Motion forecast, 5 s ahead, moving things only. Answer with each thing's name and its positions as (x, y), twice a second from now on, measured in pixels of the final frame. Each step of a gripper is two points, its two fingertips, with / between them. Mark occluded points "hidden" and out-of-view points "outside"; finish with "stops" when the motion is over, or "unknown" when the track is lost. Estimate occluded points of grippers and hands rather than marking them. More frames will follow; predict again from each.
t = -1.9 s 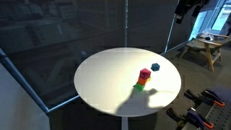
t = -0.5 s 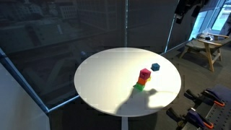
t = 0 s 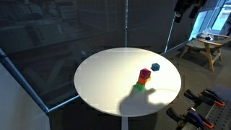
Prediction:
gripper: (191, 19)/(178, 23) (187, 24)/(176, 27) (180, 32)/(169, 35) (173, 41)/(163, 44) (167, 46)/(157, 50) (159, 50)/(150, 53) (157, 50)/(148, 53) (157, 50)/(148, 53) (154, 54)/(145, 57) (154, 61)/(145, 65) (155, 64)/(146, 69)

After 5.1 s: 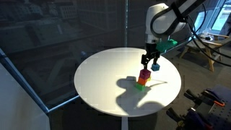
magenta cube: (145, 74) (145, 74) (145, 74) (145, 74) (145, 74) (146, 74) (146, 73) (145, 69) (147, 65) (149, 64) (152, 63)
gripper: (155, 64)/(146, 69) (153, 67)/(143, 70) (150, 67)/(141, 71) (150, 67)/(140, 71) (150, 69)/(141, 72) (150, 71)/(142, 74) (148, 72)/(142, 74) (147, 67)/(141, 69) (149, 63)/(143, 65) (152, 62)/(146, 63) (154, 61)/(149, 62)

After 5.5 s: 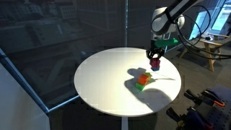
magenta cube: (155, 63) (154, 63) (152, 63) (151, 62) (150, 62) (149, 62) (149, 62) (148, 63) (148, 66) stops
gripper: (157, 62)/(151, 63) (158, 63)/(152, 64) (155, 62)/(149, 63) (153, 62)/(148, 63) (152, 61)/(147, 62) (152, 61)/(147, 62) (152, 62)/(147, 63) (150, 62)/(145, 63) (150, 65)/(145, 66) stops

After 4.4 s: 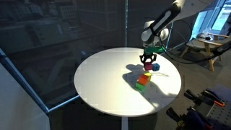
magenta cube: (148, 66) (148, 65) (148, 66) (147, 67) (147, 68) (146, 69) stops

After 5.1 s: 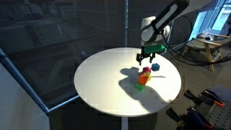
gripper: (150, 63)/(141, 65) (150, 65)/(140, 67) (148, 67)/(139, 70) (148, 67)/(139, 70) (148, 67)/(139, 70) (146, 68)/(137, 71) (147, 67)/(138, 71) (150, 68)/(141, 72) (149, 69)/(141, 74) (150, 70)/(142, 74) (150, 71)/(143, 76)

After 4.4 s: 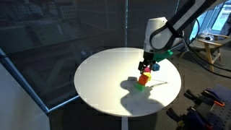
gripper: (150, 70)/(142, 74) (150, 70)/(143, 75) (150, 72)/(143, 77) (151, 73)/(144, 78) (151, 73)/(144, 78) (151, 74)/(144, 79) (150, 73)/(143, 78) (148, 75)/(142, 80) (147, 77)/(143, 81) (147, 78)/(143, 80) (148, 76)/(144, 78)

